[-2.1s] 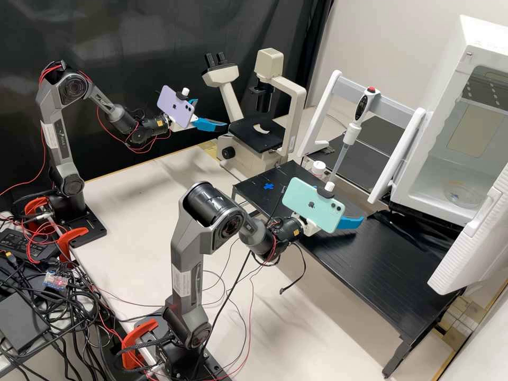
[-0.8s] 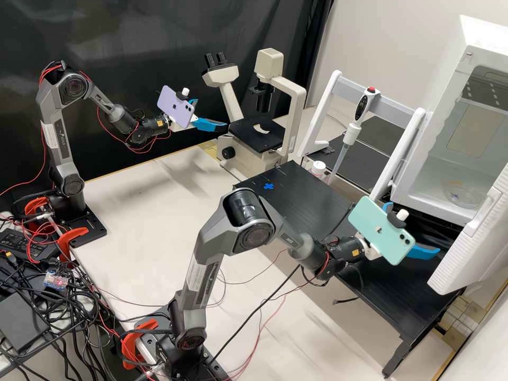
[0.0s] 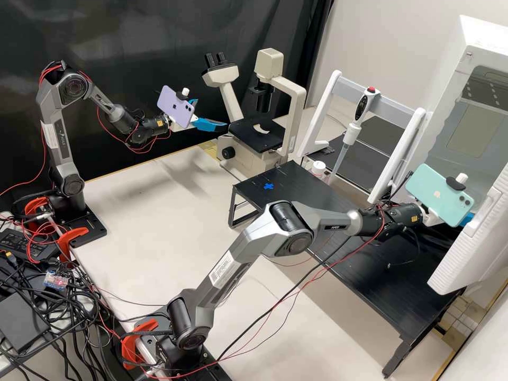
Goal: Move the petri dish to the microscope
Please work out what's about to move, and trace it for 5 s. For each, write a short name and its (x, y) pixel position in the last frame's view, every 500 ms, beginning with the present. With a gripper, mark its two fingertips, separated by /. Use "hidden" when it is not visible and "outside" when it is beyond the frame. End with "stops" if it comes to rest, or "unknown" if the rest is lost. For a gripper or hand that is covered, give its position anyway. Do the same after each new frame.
robot's right gripper: (497, 222)/(453, 183) (496, 209)/(450, 177) (481, 207)/(452, 184) (490, 217)/(446, 185) (483, 208)/(454, 187) (481, 215)/(453, 193) (482, 224)/(453, 199) (479, 227)/(434, 194) (484, 222)/(435, 191) (491, 227)/(444, 192) (497, 222)/(448, 188)

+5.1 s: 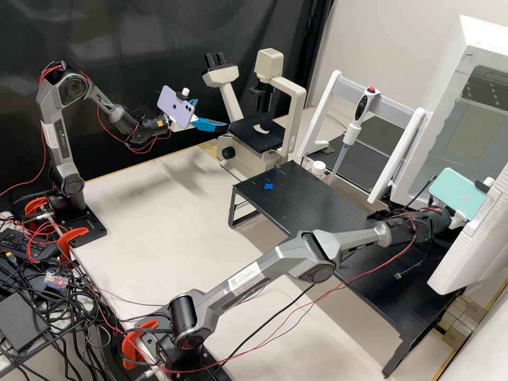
robot's right gripper: (498, 222)/(450, 188) (485, 214)/(454, 194) (481, 210)/(450, 190) (480, 209)/(449, 189) (478, 215)/(449, 194) (481, 215)/(451, 194) (479, 217)/(449, 196) (458, 212)/(427, 191) (428, 232)/(397, 210) (378, 214)/(344, 197) (299, 159)/(265, 157)

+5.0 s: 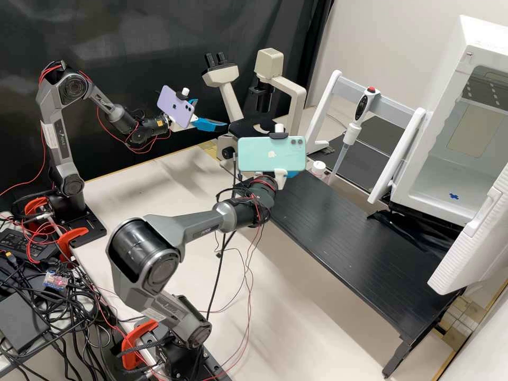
robot's right gripper: (299, 159)/(265, 157) (275, 145)/(245, 144) (279, 134)/(250, 130) (283, 128)/(256, 122) (267, 136)/(242, 128) (271, 130)/(246, 122) (287, 135)/(249, 123) (280, 136)/(242, 125) (275, 138)/(232, 129) (323, 148)/(276, 129) unknown

